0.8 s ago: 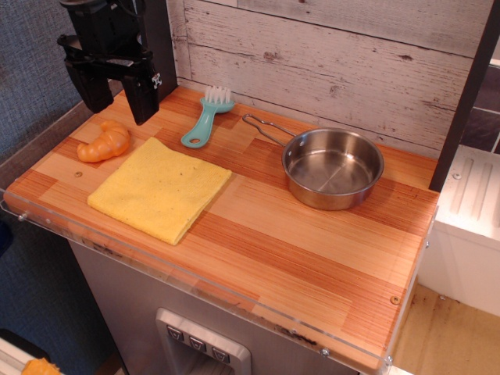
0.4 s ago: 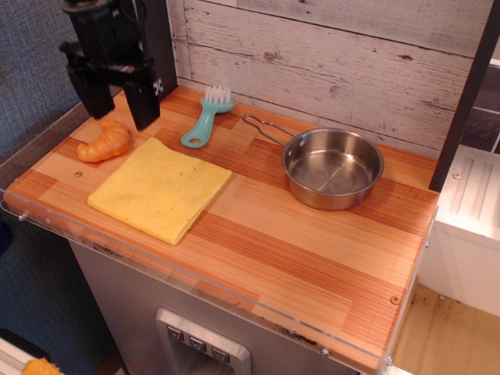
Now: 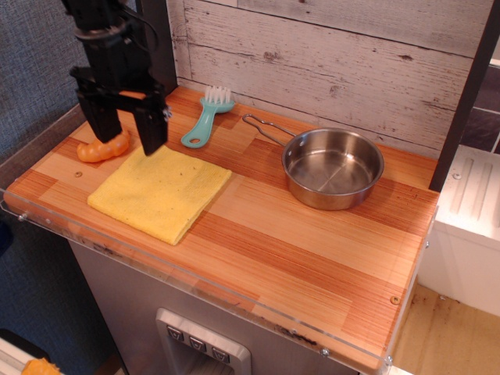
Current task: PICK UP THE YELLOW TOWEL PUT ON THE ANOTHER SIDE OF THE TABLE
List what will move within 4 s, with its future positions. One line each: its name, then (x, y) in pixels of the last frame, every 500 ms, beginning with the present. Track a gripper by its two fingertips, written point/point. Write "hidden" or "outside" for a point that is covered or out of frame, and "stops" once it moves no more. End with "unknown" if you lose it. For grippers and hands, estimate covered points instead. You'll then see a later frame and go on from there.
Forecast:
yellow towel: (160, 190) (160, 190) (160, 190) (160, 190) (160, 190) (161, 190) (209, 220) (242, 240) (275, 261)
black robot gripper: (111, 138)/(152, 152) (130, 161)/(171, 179) (135, 164)/(174, 186) (132, 172)/(171, 194) (134, 184)/(171, 205) (134, 186)/(172, 207) (180, 212)/(220, 237) (208, 218)/(255, 243) (236, 223)/(291, 248)

